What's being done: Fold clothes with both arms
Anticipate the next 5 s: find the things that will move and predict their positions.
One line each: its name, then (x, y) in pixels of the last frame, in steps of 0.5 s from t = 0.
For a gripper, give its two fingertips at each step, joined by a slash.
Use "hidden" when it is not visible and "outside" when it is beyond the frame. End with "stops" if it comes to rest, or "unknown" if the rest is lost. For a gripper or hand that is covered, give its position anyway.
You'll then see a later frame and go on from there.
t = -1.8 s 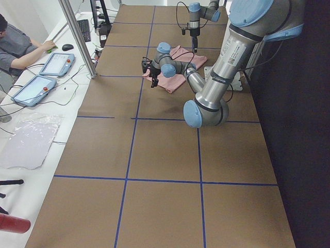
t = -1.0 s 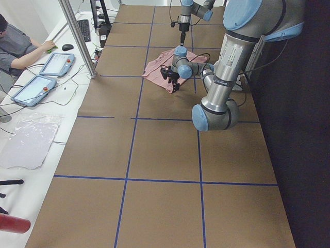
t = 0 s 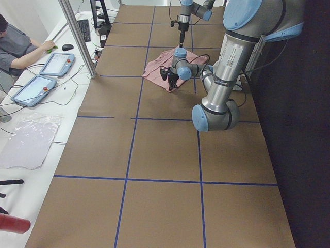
pink shirt: (173, 69) (169, 72) (165, 75) (161, 77) (158, 77) (154, 78) stops
robot's left gripper: (170, 91)/(170, 90) (165, 90)/(165, 90) (149, 89)/(149, 89) (130, 88)/(130, 88) (121, 89)/(121, 87) (122, 90)/(122, 81) (135, 87)/(134, 77) (156, 90)/(152, 80) (175, 94)/(168, 85) (186, 94)/(178, 86) (190, 93)/(183, 86)
robot's right gripper: (180, 48)/(181, 45) (179, 48)/(180, 45) (179, 47)/(179, 45) (178, 47)/(179, 44) (177, 47)/(178, 44) (175, 45)/(176, 43) (172, 44)/(174, 41) stops

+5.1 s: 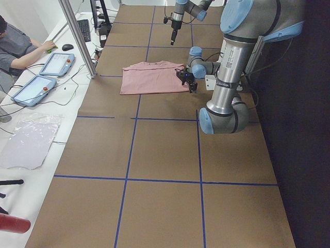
robot's left gripper: (190, 93)/(183, 86) (191, 92)/(184, 86) (190, 92)/(184, 87) (188, 91)/(186, 89) (187, 88)/(187, 88) stops
robot's right gripper: (172, 45)/(173, 42) (171, 45)/(173, 42) (171, 45)/(173, 42) (171, 45)/(173, 42) (171, 45)/(173, 42) (174, 51)/(177, 47) (177, 61)/(181, 56) (176, 65)/(180, 59) (175, 68)/(179, 63) stops

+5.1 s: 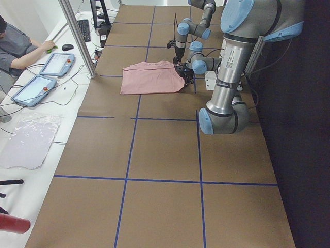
pink shirt: (153, 78) (153, 78) (153, 78) (157, 77) (162, 76) (166, 75) (163, 76) (159, 76) (155, 76) (152, 76) (150, 75)
robot's left gripper: (185, 87)/(185, 86) (185, 87)/(185, 86) (185, 87)/(185, 87) (186, 86)/(186, 86) (190, 83)/(190, 83) (198, 78)/(198, 78) (188, 77)/(188, 76) (174, 81)/(174, 81) (167, 80)/(167, 80) (144, 84)/(144, 83) (131, 90)/(129, 83)
robot's right gripper: (175, 68)/(179, 62) (176, 67)/(178, 65) (177, 66)/(177, 66) (177, 64)/(178, 63) (182, 62)/(182, 61) (189, 57)/(189, 57) (183, 58)/(183, 58) (174, 59)/(175, 58) (167, 60)/(167, 60) (146, 62)/(146, 62) (127, 58)/(133, 56)

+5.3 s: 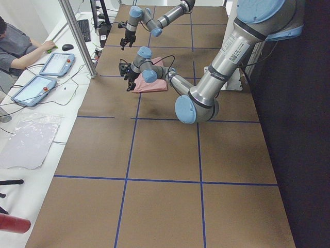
robot's left gripper: (128, 91)/(126, 81) (114, 97)/(115, 86) (104, 117)/(110, 106) (107, 142)/(117, 129) (117, 166)/(128, 152) (125, 175)/(134, 160) (128, 184)/(137, 168) (132, 186)/(141, 169) (133, 187)/(142, 170) (133, 187)/(139, 169) (134, 187)/(139, 169)
robot's right gripper: (123, 51)/(130, 48) (127, 30)/(130, 25) (138, 13)/(139, 8) (150, 4)/(150, 0) (156, 5)/(156, 1) (156, 5)/(156, 1) (156, 5)/(156, 1) (157, 6)/(157, 2) (161, 7)/(162, 3) stops

